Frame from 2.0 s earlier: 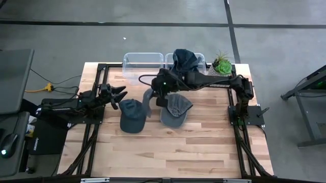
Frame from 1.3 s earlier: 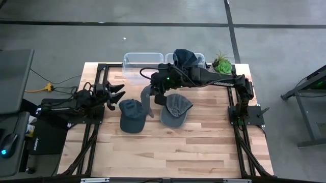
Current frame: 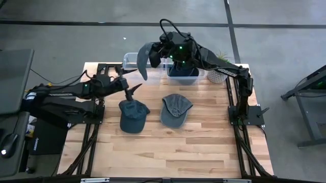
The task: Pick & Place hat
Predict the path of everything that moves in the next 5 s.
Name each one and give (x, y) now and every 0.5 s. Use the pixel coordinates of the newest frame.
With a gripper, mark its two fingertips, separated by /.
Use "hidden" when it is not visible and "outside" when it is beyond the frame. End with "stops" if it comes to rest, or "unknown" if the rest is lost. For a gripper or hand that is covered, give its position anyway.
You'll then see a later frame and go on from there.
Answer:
dark gray baseball cap: (146, 60) (146, 58) (146, 56) (144, 54) (143, 53) (145, 56) (146, 59) stops
robot's left gripper: (138, 71)/(142, 83) (140, 65)/(147, 76) (138, 60)/(147, 69) (129, 52)/(141, 60) (125, 52)/(137, 58) (126, 53)/(138, 59) (133, 56)/(143, 62) (135, 59)/(145, 65) (138, 62)/(142, 63) (140, 62)/(140, 63) (139, 62)/(139, 62)
robot's right gripper: (150, 44)/(150, 44) (150, 40)/(150, 40) (148, 42)/(148, 42) (150, 49)/(150, 49) (154, 45)/(154, 45) (153, 47)/(153, 47) (150, 51)/(150, 51) (148, 52)/(148, 52) (149, 54)/(149, 54) (148, 56)/(148, 56) (149, 57)/(149, 56)

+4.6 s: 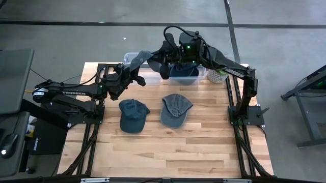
dark gray baseball cap: (145, 60) (144, 59) (144, 58) (142, 54) (142, 50) (143, 51) (145, 56) (146, 60) (146, 61) stops
robot's left gripper: (140, 63)/(140, 63) (139, 62)/(139, 62) (138, 61)/(138, 61) (138, 58)/(138, 58) (133, 53)/(133, 53) (135, 54)/(135, 54) (137, 60)/(137, 60) (137, 62)/(137, 62) (138, 64)/(138, 64) (137, 66)/(137, 66) (135, 65)/(139, 67)
robot's right gripper: (148, 56)/(148, 56) (148, 57)/(149, 55) (149, 57)/(151, 48) (160, 48)/(162, 38) (182, 49)/(185, 40) (187, 55)/(191, 47) (188, 57)/(192, 50) stops

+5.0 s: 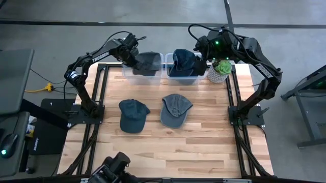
robot's left gripper: (135, 65)/(139, 67) (130, 55)/(134, 58) (120, 57)/(125, 60) (116, 61)/(121, 64) (120, 92)/(124, 94) (121, 108)/(124, 112) (124, 123)/(125, 128) (129, 130)/(130, 136) (132, 129)/(133, 134) (129, 124)/(131, 129) (129, 122)/(131, 127)
robot's right gripper: (189, 59)/(192, 51) (188, 60)/(192, 53) (189, 62)/(193, 55) (189, 65)/(191, 57) (190, 68)/(192, 60) (190, 68)/(192, 60) (189, 71)/(190, 63) stops

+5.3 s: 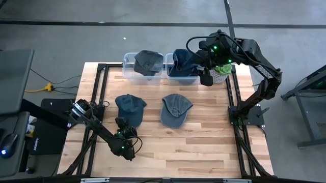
robot's left gripper: (129, 120)/(130, 125) (129, 122)/(129, 123) (128, 124)/(128, 124) (128, 118)/(128, 118) (126, 114)/(126, 114) (115, 104)/(115, 104) (110, 100)/(110, 100) stops
robot's right gripper: (189, 74)/(189, 65) (189, 74)/(189, 65) (187, 75)/(187, 66) (187, 75)/(187, 66) (184, 94)/(181, 86) (163, 101)/(160, 93) (133, 109)/(131, 101) (130, 112)/(130, 106) (129, 111)/(129, 104) (130, 114)/(131, 107) (133, 115)/(133, 110)

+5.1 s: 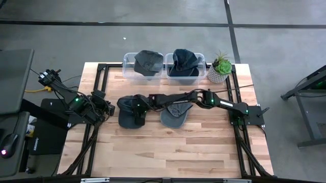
dark blue baseball cap: (131, 111) (134, 109) (140, 99) (156, 84) (169, 72) (168, 72) (165, 69) (164, 71) (164, 73) (163, 78) (163, 80)
robot's left gripper: (111, 102)/(111, 102) (111, 103)/(111, 103) (113, 103)/(113, 103) (118, 102)/(118, 102) (122, 95)/(122, 95) (139, 88)/(139, 88) (147, 80)/(150, 85) (148, 76)/(151, 82) (151, 77)/(155, 84) (155, 77)/(157, 84) (156, 79)/(158, 84)
robot's right gripper: (133, 115)/(133, 111) (134, 111)/(134, 111) (138, 102)/(138, 102) (147, 90)/(147, 90) (169, 76)/(169, 76) (168, 74)/(168, 74) (165, 70)/(165, 70) (164, 71)/(164, 71) (163, 74)/(163, 74) (160, 81)/(160, 81) (160, 84)/(160, 84)

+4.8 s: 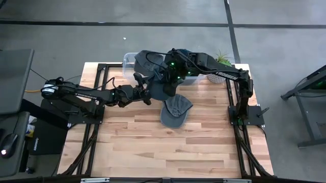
dark blue baseball cap: (163, 81) (163, 80) (164, 79) (164, 80) (164, 79) (163, 86) (162, 99) stops
robot's left gripper: (155, 78)/(158, 85) (157, 80)/(157, 82) (156, 79)/(156, 79) (156, 79)/(156, 79) (156, 80)/(156, 80) (157, 76)/(157, 76) (159, 80)/(159, 80) (152, 85)/(152, 85) (147, 95)/(147, 95) (143, 100)/(143, 100) (145, 103)/(145, 103)
robot's right gripper: (160, 83)/(160, 83) (160, 81)/(160, 81) (160, 80)/(160, 80) (160, 79)/(160, 73) (166, 72)/(166, 63) (178, 82)/(178, 73) (167, 88)/(168, 80) (172, 99)/(172, 92) (169, 101)/(170, 95) (171, 97)/(173, 91) (171, 96)/(173, 90)

